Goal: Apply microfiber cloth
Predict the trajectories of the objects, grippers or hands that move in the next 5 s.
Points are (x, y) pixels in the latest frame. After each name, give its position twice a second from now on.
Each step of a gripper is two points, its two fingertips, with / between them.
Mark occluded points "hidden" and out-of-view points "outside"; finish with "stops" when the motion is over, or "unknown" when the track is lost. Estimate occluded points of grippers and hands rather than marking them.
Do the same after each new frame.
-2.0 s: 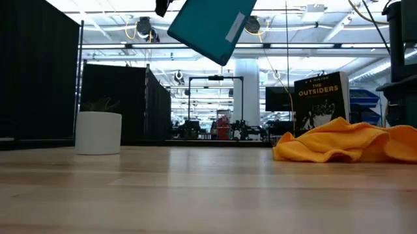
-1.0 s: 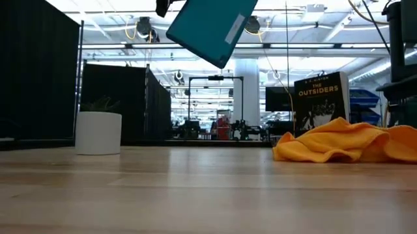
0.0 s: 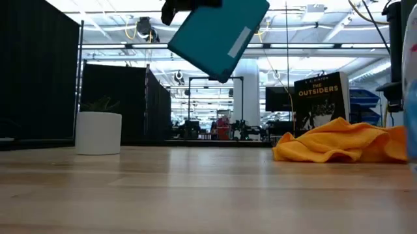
teal tablet: (218, 26) (219, 26) (223, 26) (235, 29) (257, 33) (278, 30) (299, 23) (321, 16) (334, 11) (335, 11) (322, 16)
left gripper: (222, 4)/(220, 7) (222, 4)/(220, 7) (226, 5)/(224, 8) (237, 7)/(234, 10) (256, 11)/(253, 14) (274, 11)/(270, 14) (294, 7)/(289, 9) (314, 3)/(309, 4) (326, 0)/(321, 1) (327, 0)/(322, 1) (316, 2)/(311, 4)

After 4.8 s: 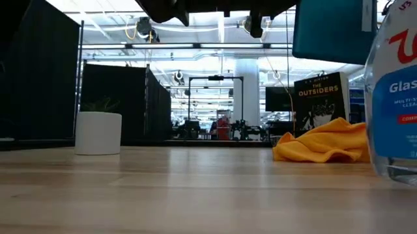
teal tablet: (336, 10) (301, 25) (253, 40) (206, 78) (279, 62) (271, 43) (265, 19) (261, 5) (261, 4) (232, 3) (195, 1)
left gripper: (328, 0)/(323, 1) (299, 6)/(295, 8) (259, 14)/(256, 18) (226, 42)/(223, 45) (289, 13)/(283, 18) outside outside outside outside outside outside

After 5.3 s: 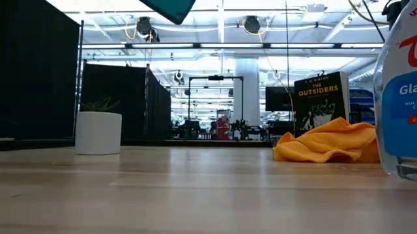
teal tablet: (173, 0) (193, 0) (221, 1) (281, 3) (302, 1) (304, 0) (309, 0) (314, 0) stops
glass cleaner spray bottle: (414, 72) (414, 72) (412, 72) (412, 72) (408, 72) (406, 72) (407, 72) (399, 64) (388, 47) (391, 39) (391, 40)

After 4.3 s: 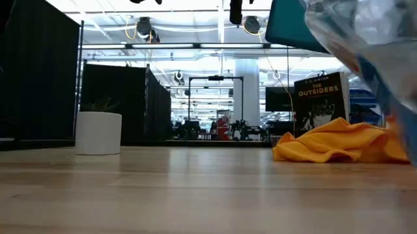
teal tablet: (313, 1) (313, 2) (313, 2) (304, 2) (281, 1) (258, 0) (224, 8) (205, 52) (208, 92) (197, 101) (175, 97)
glass cleaner spray bottle: (391, 39) (391, 40) (391, 40) (391, 45) (392, 55) (392, 66) (392, 73) stops
left gripper: outside outside outside outside outside outside outside (214, 28)/(212, 31) (218, 75)/(216, 77) (209, 82)/(207, 84) (195, 71)/(194, 73)

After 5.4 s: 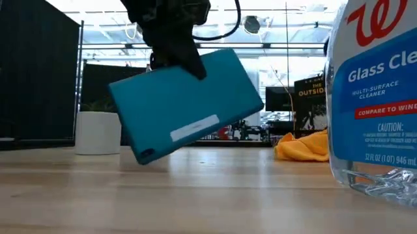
teal tablet: (184, 105) (225, 82) (244, 52) (251, 39) (252, 37) (253, 35) (254, 37) (256, 33) (257, 31) (255, 35) (253, 38)
orange microfiber cloth: (347, 144) (343, 144) (297, 75) (276, 50) (270, 54) (265, 58) (265, 47) (277, 27) (270, 13) (266, 12) (266, 30)
left gripper: (203, 77)/(201, 79) (233, 62)/(229, 64) (243, 35)/(240, 37) (248, 23)/(244, 25) (249, 21)/(245, 23) (250, 19)/(246, 21) (250, 21)/(246, 23) (251, 17)/(247, 19) (250, 15)/(247, 17) (250, 19)/(246, 21) (250, 21)/(246, 23)
right gripper: (347, 147)/(357, 142) (344, 140)/(347, 138) (292, 68)/(294, 68) (268, 41)/(271, 42) (263, 46)/(266, 47) (258, 51)/(261, 52) (260, 40)/(262, 41) (272, 21)/(275, 22) (264, 6)/(267, 8) (261, 5)/(263, 7) (262, 25)/(264, 27)

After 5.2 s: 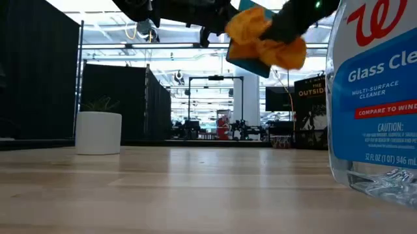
teal tablet: (252, 38) (253, 31) (253, 37) (247, 41) (213, 75) (191, 97) (173, 120) (164, 140) (161, 153) stops
orange microfiber cloth: (265, 41) (261, 35) (268, 43) (281, 70) (318, 83) (322, 88) (322, 88) (322, 88) (324, 90) (331, 106) (340, 125)
left gripper: (250, 22)/(246, 24) (250, 14)/(246, 16) (252, 20)/(248, 22) (248, 23)/(245, 25) (222, 59)/(219, 60) (204, 83)/(202, 84) (191, 114)/(189, 113) (183, 135)/(189, 131) (183, 125)/(188, 122) (185, 110)/(188, 108) (187, 96)/(190, 94)
right gripper: (259, 38)/(261, 39) (256, 33)/(259, 34) (263, 38)/(265, 40) (278, 67)/(280, 68) (333, 78)/(336, 79) (338, 84)/(340, 85) (338, 84)/(340, 85) (338, 84)/(340, 85) (340, 87)/(342, 88) outside outside

